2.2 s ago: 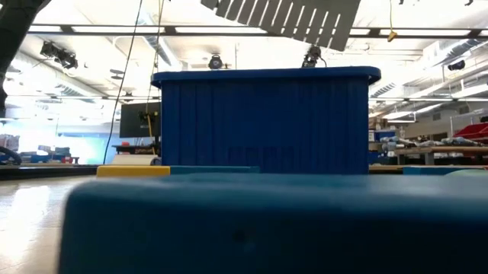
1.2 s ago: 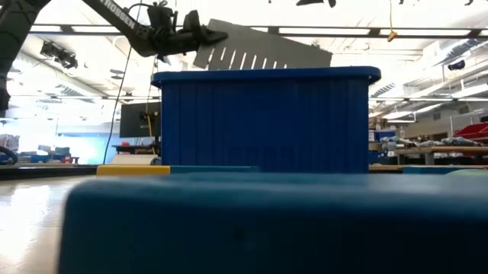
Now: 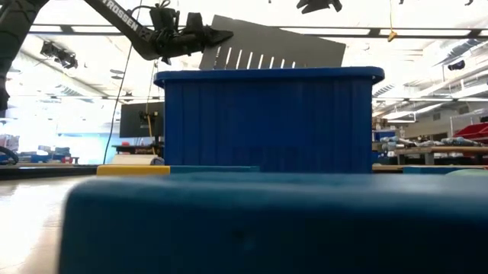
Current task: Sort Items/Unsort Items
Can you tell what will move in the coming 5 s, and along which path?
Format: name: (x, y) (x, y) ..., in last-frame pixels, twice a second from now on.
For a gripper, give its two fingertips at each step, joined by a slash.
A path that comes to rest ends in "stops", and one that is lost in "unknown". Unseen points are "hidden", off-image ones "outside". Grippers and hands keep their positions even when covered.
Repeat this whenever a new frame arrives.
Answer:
gray slotted divider panel: (271, 57) (277, 54) (277, 63) (277, 67) (278, 66) (279, 56) (279, 51) (282, 53) stops
large blue plastic bin: (268, 123) (280, 123) (284, 123) (287, 122) (289, 122) (289, 122) (289, 122) (289, 122) (290, 122) stops
robot's left gripper: (234, 32)/(234, 31) (236, 30)/(236, 29) (238, 37)/(238, 37) (240, 43)/(239, 39) (239, 36)/(238, 35) (238, 24)/(238, 23) (233, 11)/(232, 9) (211, 8)/(209, 5) (210, 11)/(209, 7) (219, 0)/outside (226, 12)/(223, 1)
robot's right gripper: (297, 9)/(302, 14) (297, 9)/(302, 14) (298, 17)/(302, 22) (298, 19)/(302, 23) (295, 27)/(297, 33) (302, 41)/(304, 45) (301, 44)/(301, 44) (302, 44)/(302, 44) (307, 50)/(307, 50) stops

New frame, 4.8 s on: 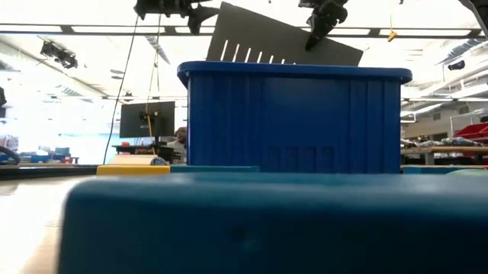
gray slotted divider panel: (283, 55) (282, 54) (281, 44) (282, 15) (265, 4) (255, 0) (256, 10) (260, 22) (264, 34) (268, 49) (271, 61)
robot's left gripper: (221, 10)/outside (232, 15)/(232, 8) (234, 5)/(234, 5) outside outside outside outside outside outside (217, 37)/(217, 37) (215, 40)/(215, 40)
robot's right gripper: (308, 50)/(308, 50) (307, 50)/(307, 50) (300, 29)/(300, 30) outside outside outside outside outside (320, 6)/(320, 6) (321, 36)/(321, 36) (322, 36)/(322, 36)

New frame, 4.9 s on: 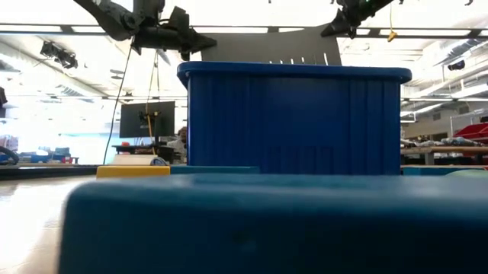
gray slotted divider panel: (271, 61) (270, 63) (269, 66) (269, 67) (268, 68) (266, 71) (265, 75) (264, 83) hidden hidden hidden
large blue plastic bin: (294, 122) (294, 122) (294, 122) (294, 122) (294, 122) (292, 121) (288, 121) (284, 120) stops
robot's left gripper: (216, 42)/(216, 42) (213, 43)/(213, 43) (212, 46)/(212, 46) (212, 45)/(212, 45) (210, 50)/(210, 50) (210, 51)/(210, 51) (210, 52)/(210, 51) (210, 58)/(210, 58) (206, 71)/(206, 71) (208, 79)/(208, 79) (207, 80)/(207, 80)
robot's right gripper: (323, 37)/(323, 37) (322, 44)/(322, 44) (323, 43)/(323, 43) (325, 43)/(325, 43) (325, 47)/(325, 47) (325, 54)/(325, 54) (326, 61)/(326, 61) (327, 70)/(327, 70) (327, 84)/(327, 84) (326, 84)/(326, 84) (330, 88)/(330, 88)

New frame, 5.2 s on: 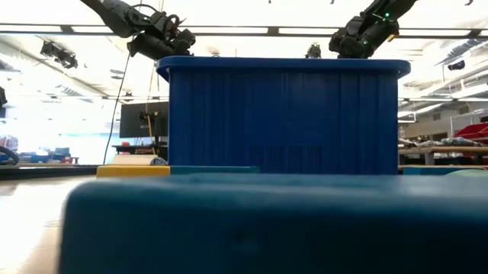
large blue plastic bin: (284, 119) (288, 119) (293, 119) (297, 119) (297, 119) (297, 119) (296, 119) (295, 119) (295, 119) (291, 118) (287, 116)
robot's left gripper: (209, 81)/(209, 81) (209, 84)/(209, 83) (212, 85)/(212, 85) (213, 87)/(213, 87) (213, 86)/(214, 85) (213, 87)/(213, 86) (211, 88)/(212, 88) (213, 88)/(213, 88) (213, 88)/(213, 88) (213, 87)/(213, 87) (209, 92)/(209, 92)
robot's right gripper: (331, 88)/(331, 88) (332, 81)/(332, 81) (332, 86)/(333, 88) (323, 52)/(327, 58) (294, 54)/(296, 58) (289, 82)/(289, 82) (290, 77)/(290, 78) (303, 55)/(305, 60) (319, 74)/(320, 76) (322, 82)/(322, 82) (323, 95)/(323, 95)

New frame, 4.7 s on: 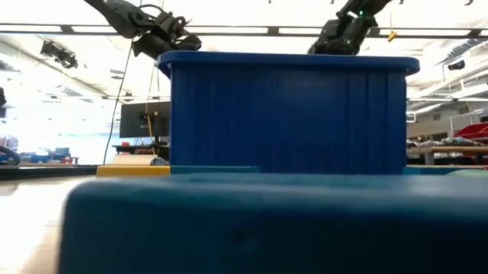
robot's left gripper: (214, 83)/(214, 83) (207, 99)/(207, 98) (207, 103)/(207, 103) (210, 86)/(211, 84) (210, 82)/(210, 80) (203, 100)/(203, 100) (203, 100)/(203, 101) (202, 89)/(202, 89) (205, 88)/(206, 87) (211, 81)/(212, 79) (214, 78)/(216, 71)
robot's right gripper: (326, 93)/(326, 93) (321, 93)/(321, 93) (323, 103)/(323, 103) (324, 93)/(325, 96) stops

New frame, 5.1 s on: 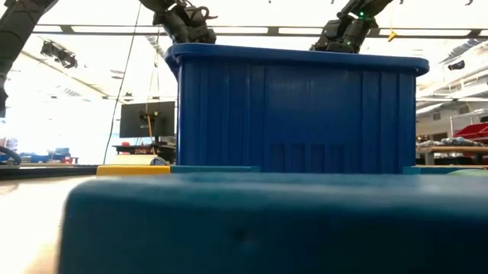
robot's left gripper: (212, 80)/(214, 75) (213, 91)/(214, 87) (210, 95)/(210, 95) (208, 100)/(208, 100) (206, 108)/(206, 108) (208, 117)/(208, 117) (215, 93)/(217, 91) (210, 55)/(213, 50) (228, 35)/(231, 30) (241, 5)/(241, 5) outside
robot's right gripper: (326, 94)/(326, 94) (326, 94)/(326, 94) (325, 94)/(325, 94) (326, 94)/(326, 94) (327, 98)/(327, 98) (328, 115)/(328, 115) (321, 88)/(322, 90) (325, 63)/(328, 66) (339, 62)/(339, 63) (337, 45)/(337, 45) (342, 35)/(342, 35)

